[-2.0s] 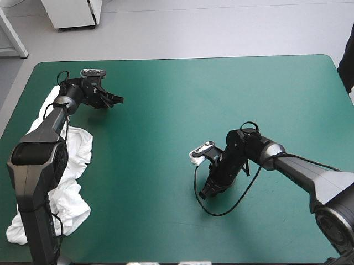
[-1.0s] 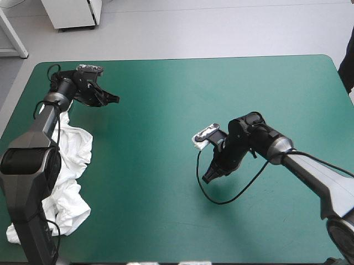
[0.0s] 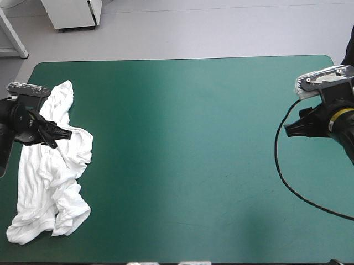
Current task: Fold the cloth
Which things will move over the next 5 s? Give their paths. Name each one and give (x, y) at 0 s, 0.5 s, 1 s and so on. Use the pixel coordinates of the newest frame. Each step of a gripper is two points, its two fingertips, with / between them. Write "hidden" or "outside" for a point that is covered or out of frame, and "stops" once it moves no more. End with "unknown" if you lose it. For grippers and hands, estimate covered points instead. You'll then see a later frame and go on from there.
white T-shirt: (51, 173) (51, 173) (51, 173) (58, 166) (99, 152) (151, 149) (176, 154) (180, 156) stops
left gripper: (42, 144)/(55, 144) (35, 154)/(55, 151) (47, 161)/(65, 158) (64, 152)/(70, 152) (121, 139)/(124, 139) (176, 151)/(180, 149) (200, 159)/(204, 157) (182, 145)/(194, 133) (131, 151)/(145, 135) (127, 146)/(138, 132) (142, 147)/(151, 136)
right gripper: (305, 128)/(300, 112) (293, 129)/(286, 108) (292, 130)/(284, 109) (294, 130)/(285, 108) (294, 131)/(286, 109) (295, 132)/(286, 110) (295, 133)/(287, 110) (295, 133)/(287, 110) (284, 138)/(276, 115) (278, 138)/(271, 115) (252, 130)/(246, 112)

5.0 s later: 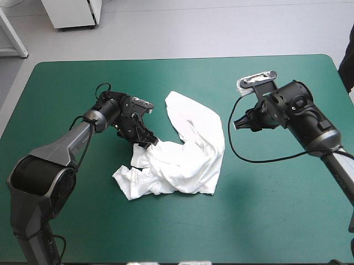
white T-shirt: (180, 156) (180, 156) (180, 156) (180, 156) (180, 155) (166, 137) (155, 122) (158, 131) (158, 158) (174, 163) (177, 164)
left gripper: (142, 147)/(152, 135) (142, 146)/(147, 143) (144, 146)/(147, 144) (145, 146)/(148, 144) (139, 139)/(142, 137) (107, 112)/(111, 109) (54, 81)/(57, 76) (13, 67)/(15, 61) (47, 80)/(50, 75) (116, 98)/(118, 95) (129, 104)/(131, 103)
right gripper: (253, 131)/(247, 112) (234, 125)/(229, 108) (215, 121)/(212, 108) (215, 122)/(212, 115) (217, 123)/(215, 119) (235, 95)/(234, 91) (277, 54)/(277, 49) (319, 45)/(321, 38) (299, 88)/(300, 82) (257, 114)/(256, 110) (244, 118)/(242, 114)

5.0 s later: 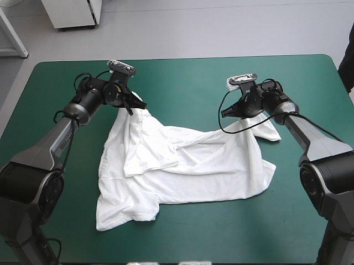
white T-shirt: (177, 164) (177, 164) (177, 164) (177, 164) (177, 164) (177, 164) (177, 164) (177, 164) (175, 163) (168, 158) (165, 134)
left gripper: (129, 105)/(132, 103) (125, 110)/(137, 100) (104, 144)/(115, 128) (98, 173)/(107, 156) (114, 180)/(120, 163) (117, 181)/(122, 166) (116, 180)/(120, 174) (116, 180)/(119, 177) (113, 179)/(116, 175) (94, 162)/(97, 159) (62, 100)/(64, 95)
right gripper: (243, 118)/(241, 114) (242, 113)/(238, 99) (275, 148)/(270, 127) (294, 174)/(288, 151) (287, 180)/(281, 157) (283, 192)/(277, 169) (269, 182)/(264, 163) (260, 176)/(256, 162) (260, 171)/(257, 167) (263, 154)/(261, 150) (292, 91)/(292, 85)

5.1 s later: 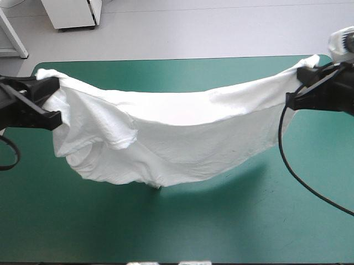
white T-shirt: (164, 128) (163, 165) (178, 183) (182, 185) (182, 184) (182, 184) (182, 184) (182, 184) (182, 184) (182, 184) (175, 182)
left gripper: (55, 86)/(57, 80) outside (86, 114)/(88, 110) (112, 111)/(116, 108) (124, 108)/(127, 107) (123, 109)/(128, 103) (115, 109)/(124, 93) (107, 147)/(116, 130) (102, 180)/(112, 161) (115, 183)/(122, 169) (105, 178)/(108, 175)
right gripper: (299, 76)/(299, 70) outside (273, 116)/(274, 112) (252, 115)/(251, 111) (240, 111)/(239, 108) (241, 110)/(239, 103) (252, 98)/(250, 82) (282, 111)/(278, 93) (305, 124)/(301, 103) (300, 134)/(295, 111) (298, 136)/(293, 114)

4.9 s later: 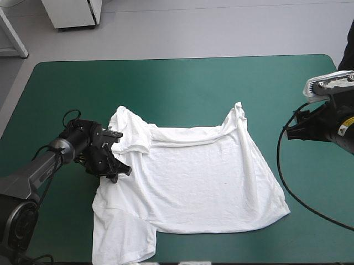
white T-shirt: (182, 184) (150, 174) (122, 164) (115, 159) (108, 155) (105, 153) stops
left gripper: (114, 182)/(117, 178) (70, 163)/(74, 161) (34, 146)/(38, 145) (31, 137)/(40, 136) (28, 128)/(41, 127) (52, 134)/(55, 127) (99, 152)/(79, 135) (120, 201)/(98, 178) (135, 228)/(125, 205) (145, 234)/(139, 214) (153, 238)/(148, 220)
right gripper: (301, 135)/(297, 113) (285, 138)/(278, 116) (270, 140)/(261, 119) (265, 142)/(255, 122) (260, 145)/(250, 124) (257, 146)/(247, 126) (257, 148)/(247, 127) (255, 148)/(245, 128) (246, 146)/(236, 128) (243, 144)/(233, 126) (242, 142)/(232, 124)

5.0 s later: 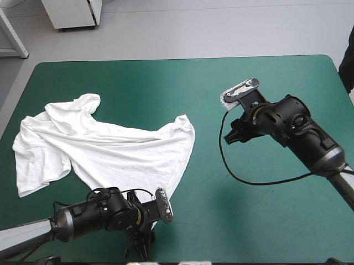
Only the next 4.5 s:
white T-shirt: (105, 153) (105, 153) (105, 153) (105, 153) (106, 152) (123, 133) (144, 111) (165, 89) (171, 87) (177, 86)
left gripper: (153, 238)/(148, 220) (154, 227)/(154, 224) (154, 227)/(154, 224) (154, 227)/(154, 224) (148, 215)/(149, 211) (111, 153)/(110, 148) (68, 82)/(65, 76) (27, 15)/(22, 8) outside outside
right gripper: (242, 141)/(232, 124) (217, 127)/(208, 111) (188, 128)/(182, 116) (184, 125)/(181, 121) (188, 125)/(186, 122) (225, 91)/(222, 87) (267, 50)/(264, 44) (307, 11)/(304, 4) outside outside

